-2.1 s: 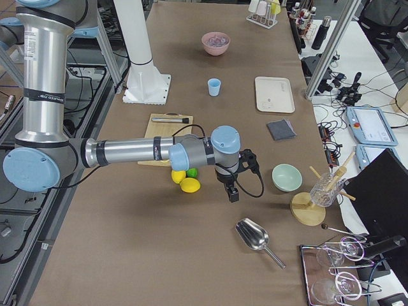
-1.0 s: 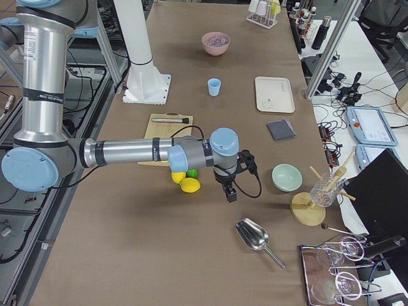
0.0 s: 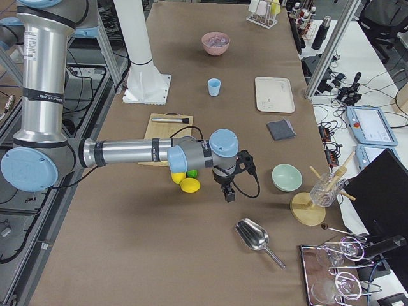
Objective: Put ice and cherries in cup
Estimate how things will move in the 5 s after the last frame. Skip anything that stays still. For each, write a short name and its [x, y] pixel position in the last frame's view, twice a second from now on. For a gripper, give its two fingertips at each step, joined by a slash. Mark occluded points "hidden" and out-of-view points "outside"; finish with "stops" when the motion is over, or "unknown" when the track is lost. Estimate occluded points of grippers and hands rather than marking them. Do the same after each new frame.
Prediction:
robot's left gripper: outside outside outside outside [228, 3]/[227, 8] [228, 14]/[227, 19] [224, 21]/[225, 27] [221, 26]/[222, 32] [220, 30]/[221, 36] stops

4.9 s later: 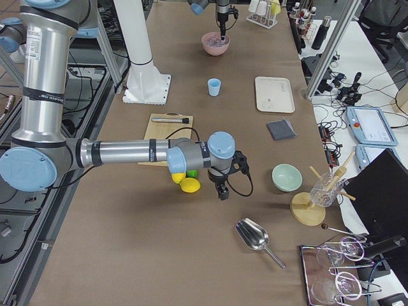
clear ice cube: [222, 42] [222, 42] [222, 42] [222, 42] [223, 40] [226, 40] [222, 56] [218, 70] hidden hidden hidden
robot's left gripper: [220, 33]/[221, 37] [220, 34]/[220, 38] [219, 35]/[220, 39] [219, 36]/[220, 39] [220, 34]/[220, 35] [224, 36]/[225, 37] [220, 54]/[220, 55] [215, 70]/[215, 71] [215, 71]/[217, 76] [218, 54]/[219, 59] [223, 37]/[221, 43]
robot's right gripper: [213, 177]/[221, 196] [212, 178]/[219, 197] [210, 179]/[218, 198] [210, 179]/[218, 198] [210, 178]/[218, 197] [211, 172]/[219, 191] [210, 169]/[219, 187] stops

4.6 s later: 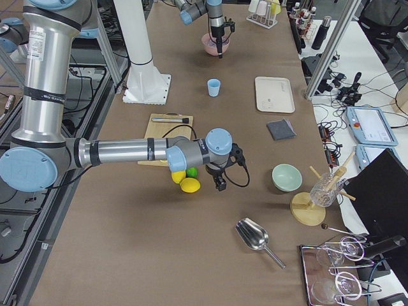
clear ice cube: hidden hidden hidden [222, 45] [222, 45] [222, 45] [222, 45] [222, 46] [222, 50] [222, 55] [222, 61]
robot's left gripper: [220, 50]/[219, 55] [224, 32]/[222, 38] [225, 31]/[222, 38] [225, 33]/[221, 39] [224, 34]/[221, 40] [224, 36]/[221, 42] [223, 37]/[220, 43] [222, 39]/[221, 42] [221, 38]/[220, 40] [222, 43]/[222, 44] [220, 61]/[220, 63]
robot's right gripper: [209, 168]/[218, 187] [209, 169]/[218, 187] [209, 168]/[218, 186] [209, 168]/[218, 186] [208, 169]/[217, 187] [208, 169]/[217, 187] [209, 168]/[218, 186] [209, 168]/[218, 186] [209, 167]/[218, 185] [216, 159]/[224, 177] [219, 153]/[227, 170]

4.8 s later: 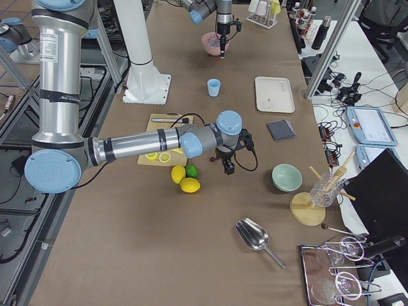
clear ice cube: [222, 57] [220, 65] [218, 73] [217, 77] hidden hidden hidden hidden hidden hidden hidden
robot's left gripper: [221, 53]/[221, 54] [217, 71]/[217, 72] [214, 76]/[214, 78] [218, 64]/[218, 69] [218, 42]/[216, 46] [212, 33]/[212, 37] [212, 38]/[214, 41] [213, 41]/[215, 44] stops

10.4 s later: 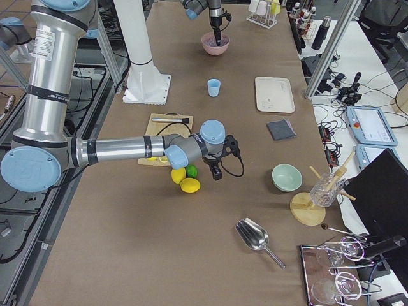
clear ice cube: [219, 45] [219, 43] [220, 41] [223, 43] [220, 65] [219, 75] hidden hidden hidden hidden hidden
robot's left gripper: [216, 41]/[217, 43] [217, 41]/[217, 42] [217, 36]/[218, 36] [222, 39]/[223, 40] [220, 61]/[221, 62] [216, 73]/[216, 74] [215, 71]/[216, 75] [215, 64]/[217, 69] [217, 62]/[218, 66] stops
robot's right gripper: [208, 159]/[215, 177] [207, 159]/[215, 177] [208, 157]/[216, 175] [213, 149]/[221, 166] [215, 146]/[223, 163] [214, 142]/[221, 159] [212, 142]/[220, 159] [216, 146]/[224, 161] [217, 153]/[222, 163] [213, 154]/[217, 161] [212, 155]/[212, 155]

